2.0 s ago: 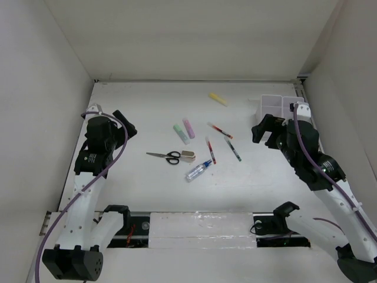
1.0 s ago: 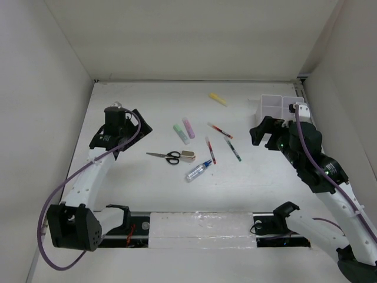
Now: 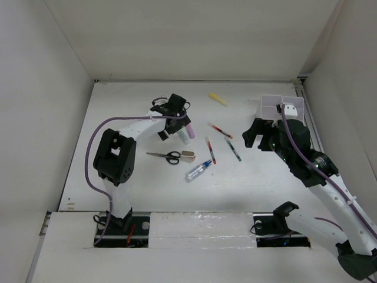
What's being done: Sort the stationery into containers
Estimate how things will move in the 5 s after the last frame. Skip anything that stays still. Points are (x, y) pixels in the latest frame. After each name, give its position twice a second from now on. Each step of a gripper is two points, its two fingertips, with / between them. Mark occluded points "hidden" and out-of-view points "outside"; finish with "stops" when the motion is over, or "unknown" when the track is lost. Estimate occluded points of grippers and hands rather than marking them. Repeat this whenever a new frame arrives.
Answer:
green highlighter: (181, 134) (181, 134) (181, 134) hidden hidden hidden (200, 114) (215, 121) (218, 120) (250, 97) (270, 95)
robot's left gripper: (168, 136)/(185, 125) (169, 142)/(185, 133) (171, 143)/(187, 134) (174, 144)/(185, 138) (179, 140)/(181, 139) (175, 121)/(178, 120) (199, 125)/(202, 126) (212, 132)/(214, 133) (213, 129)/(218, 134) (179, 117)/(201, 116) (169, 125)/(191, 120)
robot's right gripper: (244, 133)/(265, 134) (244, 134)/(265, 134) (244, 133)/(265, 134) (247, 134)/(267, 134) (248, 134)/(268, 134) (243, 133)/(262, 134) (229, 123)/(245, 122) (214, 120)/(227, 120) (213, 119)/(216, 119) (255, 86)/(258, 87) (276, 89)/(279, 91)

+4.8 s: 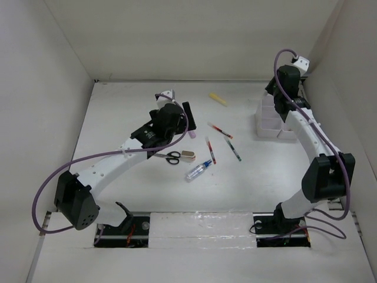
green highlighter: (269, 90) (272, 100) (276, 99) (270, 101) hidden hidden hidden hidden hidden hidden hidden
pink highlighter: (188, 128) (188, 128) (188, 128) (188, 128) (188, 128) (189, 128) (189, 127) hidden hidden (216, 121) (238, 104)
robot's left gripper: (170, 123)/(192, 119) (171, 129)/(193, 125) (174, 131)/(195, 128) (174, 132)/(195, 129) (179, 122)/(199, 117) (180, 130)/(198, 125) (185, 135)/(195, 132) (189, 133)/(192, 133) (207, 116)/(210, 117) (216, 124)/(218, 125) (202, 121)/(220, 126)
robot's right gripper: (272, 82)/(276, 84) (276, 92)/(279, 94) (283, 90)/(286, 92) (274, 86)/(290, 97) (249, 77)/(269, 86) (239, 95)/(258, 100) (236, 100)/(255, 104) (235, 100)/(254, 103) (221, 105)/(237, 106) (214, 108)/(227, 108) (227, 97)/(229, 98)

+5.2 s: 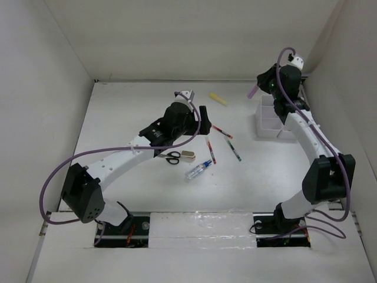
pink highlighter: (254, 90) (271, 97) (274, 101) hidden hidden hidden (273, 104) (273, 104) (273, 104) (273, 104) hidden
robot's left gripper: (190, 123)/(211, 124) (181, 123)/(203, 122) (183, 126)/(204, 126) (184, 128)/(205, 127) (183, 120)/(204, 114) (171, 125)/(193, 120) (170, 132)/(192, 129) (173, 133)/(195, 130) (175, 133)/(196, 130) stops
robot's right gripper: (259, 76)/(261, 78) (279, 86)/(282, 87) (283, 88)/(285, 90) (274, 85)/(289, 95) (240, 69)/(257, 70) (218, 96)/(231, 91) (213, 106)/(226, 100) (215, 107)/(229, 101) (220, 108)/(229, 104) (223, 107)/(226, 105) (222, 110)/(225, 108)

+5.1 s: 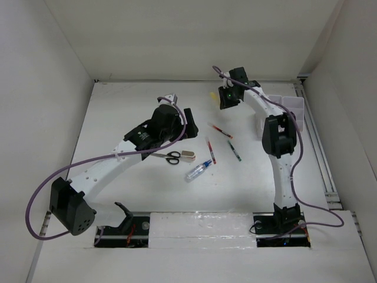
yellow highlighter: (217, 100) (233, 90) (262, 92) (268, 93) (269, 91) (270, 98) (269, 102) (270, 103) (271, 100) (269, 97) (269, 96)
robot's left gripper: (176, 132)/(197, 129) (174, 128)/(195, 124) (173, 131)/(194, 127) (172, 131)/(193, 127) (169, 133)/(190, 129) (169, 132)/(190, 128) (168, 132)/(189, 128) (167, 132)/(188, 128) (166, 131)/(187, 127) stops
robot's right gripper: (221, 108)/(225, 107) (235, 103)/(239, 103) (259, 106)/(264, 108) (264, 101)/(266, 104) (265, 98)/(265, 102) (267, 105)/(267, 109) (266, 104)/(266, 108) (265, 109)/(265, 113) (266, 104)/(265, 109) (263, 101)/(262, 105) (264, 99)/(262, 103)

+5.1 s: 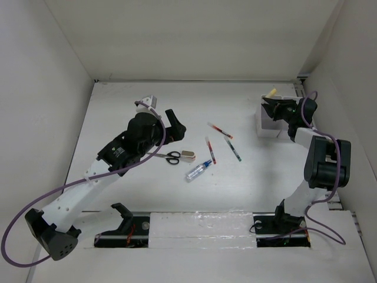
yellow highlighter: (269, 96) (272, 97) (271, 99) (269, 101) (266, 104) (268, 102) (269, 101) (271, 100) (270, 102) stops
robot's left gripper: (163, 132)/(185, 128) (162, 132)/(184, 128) (161, 134)/(183, 130) (161, 134)/(183, 130) (160, 134)/(181, 129) (160, 134)/(181, 130) (159, 134)/(181, 130) (159, 135)/(181, 130) (159, 135)/(181, 131) (162, 135)/(184, 131) (202, 118)/(221, 117)
robot's right gripper: (264, 99)/(263, 103) (266, 99)/(264, 104) (265, 100)/(264, 105) (262, 103)/(261, 108) (260, 104)/(259, 109) (260, 103)/(259, 107) (261, 100)/(259, 104) (263, 98)/(262, 104) (267, 91)/(265, 98) (272, 85)/(272, 92) (272, 88)/(278, 93)

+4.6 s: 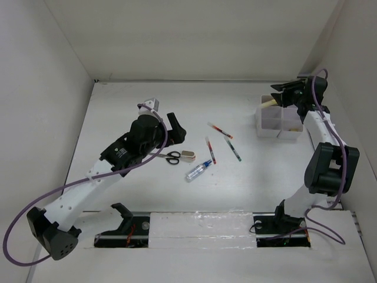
robot's left gripper: (164, 135)/(185, 131) (210, 113)/(229, 113) (238, 111)/(250, 108) (249, 109)/(259, 104) (236, 121)/(248, 115) (184, 98)/(204, 92) (164, 126)/(186, 124) (161, 131)/(183, 130) stops
robot's right gripper: (272, 86)/(272, 93) (276, 89)/(283, 94) (275, 109)/(283, 114) (270, 114)/(278, 119) (283, 110)/(290, 116) (262, 108)/(270, 112) (259, 97)/(268, 103) (258, 101)/(265, 107) (256, 101)/(264, 106) (258, 101)/(265, 106) (260, 102)/(263, 105)

